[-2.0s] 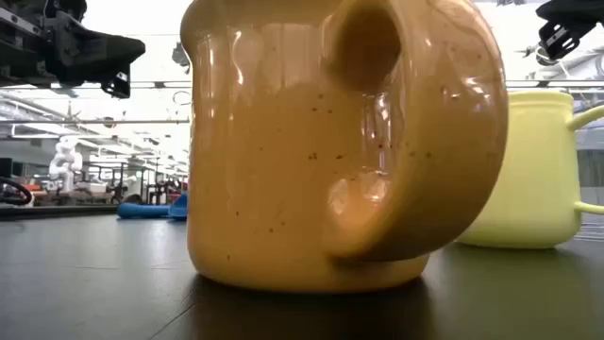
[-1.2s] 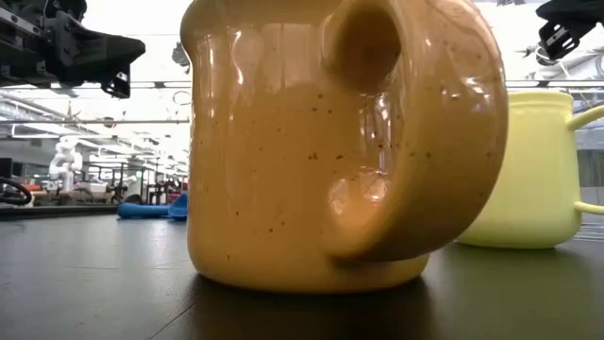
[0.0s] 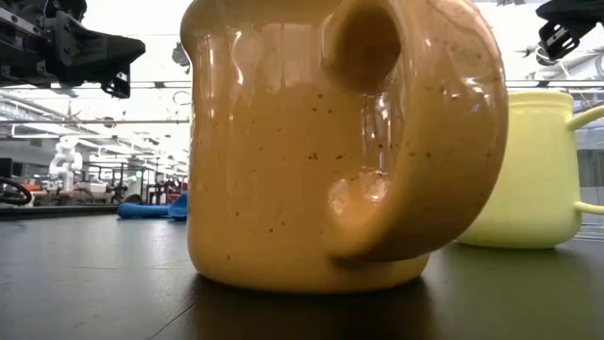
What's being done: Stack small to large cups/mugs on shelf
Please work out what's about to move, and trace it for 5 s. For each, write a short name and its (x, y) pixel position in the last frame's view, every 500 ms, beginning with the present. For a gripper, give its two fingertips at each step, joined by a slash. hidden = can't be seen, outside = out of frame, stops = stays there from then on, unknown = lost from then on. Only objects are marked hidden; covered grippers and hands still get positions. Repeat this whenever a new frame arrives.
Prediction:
left gripper: (144, 45)/(142, 50) (144, 45)/(142, 50) (144, 45)/(142, 50) (144, 45)/(142, 50) (144, 45)/(142, 50) (144, 45)/(142, 50) (145, 34)/(143, 39) (143, 23)/(141, 29) (142, 22)/(141, 27) (142, 21)/(141, 27) outside

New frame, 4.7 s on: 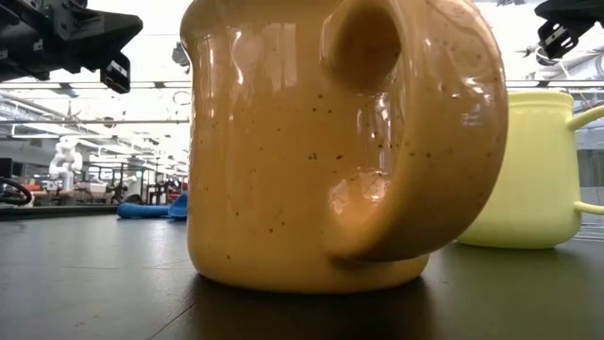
left gripper: (142, 21)/(141, 26) outside outside outside outside outside outside outside outside (307, 42)/(307, 80) (313, 52)/(312, 86)
right gripper: (534, 9)/(537, 14) (529, 6)/(532, 10) (523, 2)/(527, 5) (522, 0)/(525, 3) (526, 1)/(529, 4) (530, 1)/(533, 5) stops

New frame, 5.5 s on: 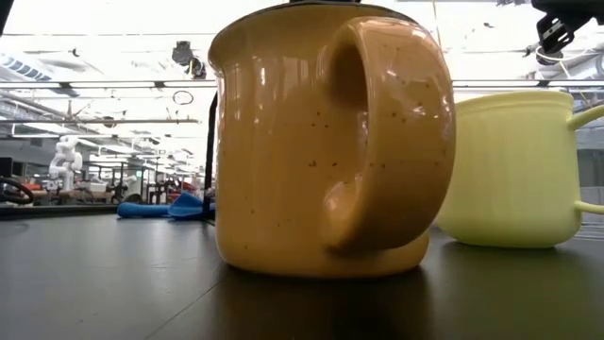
orange speckled mug: (329, 141) (329, 141) (329, 141) (329, 141) (329, 141) (327, 138) (322, 85) (317, 32) (291, 8) (250, 1) (214, 2)
left gripper: (318, 61)/(316, 90) (318, 60)/(315, 88) (318, 59)/(315, 86) (318, 60)/(313, 83) (318, 61)/(311, 80) (317, 66)/(313, 76) outside outside outside outside outside

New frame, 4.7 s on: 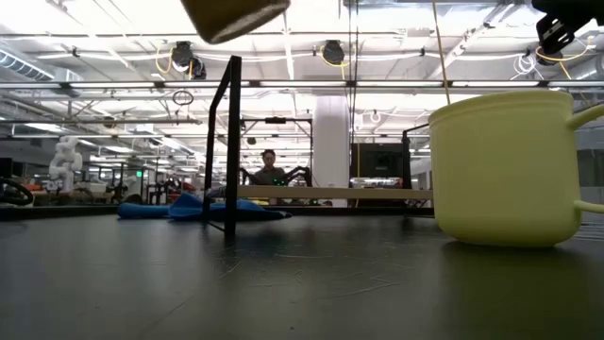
orange speckled mug: (232, 2) (202, 2) (208, 1) hidden hidden (327, 4) (317, 22) (300, 43) (301, 62) (302, 81) (301, 99)
left gripper: outside outside outside outside outside outside (303, 15)/(299, 22) (288, 34)/(284, 41) (289, 54)/(286, 59) (291, 73)/(287, 78) (290, 91)/(286, 95)

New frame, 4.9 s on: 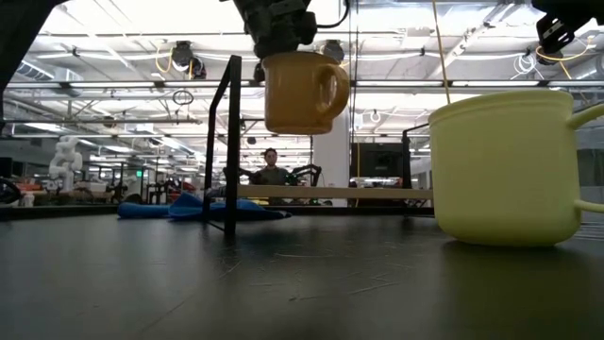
orange speckled mug: (303, 93) (291, 123) (295, 132) (299, 130) (298, 140) (297, 144) (300, 143) (305, 143) (310, 144) (310, 144) (292, 143)
wooden shelf with black metal frame: (328, 176) (328, 176) (328, 176) (328, 176) (328, 176) (328, 176) (330, 176) (335, 175) stops
left gripper: (292, 85)/(288, 90) (283, 114)/(279, 117) (284, 123)/(281, 126) (287, 120)/(283, 123) (284, 130)/(280, 133) (282, 133)/(278, 136) (282, 132)/(278, 135) (284, 133)/(280, 135) (286, 133)/(282, 136) (286, 133)/(282, 136) (286, 140)/(282, 142)

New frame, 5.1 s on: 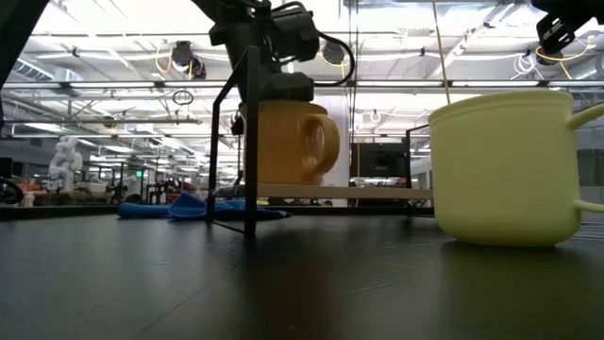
left gripper: (286, 142)/(282, 144) (288, 141)/(282, 143) (295, 135)/(278, 138) (298, 131)/(276, 135) (296, 122)/(274, 127) (294, 103)/(275, 109) (294, 97)/(276, 103) (274, 52)/(259, 53) outside outside (192, 1)/(187, 3)

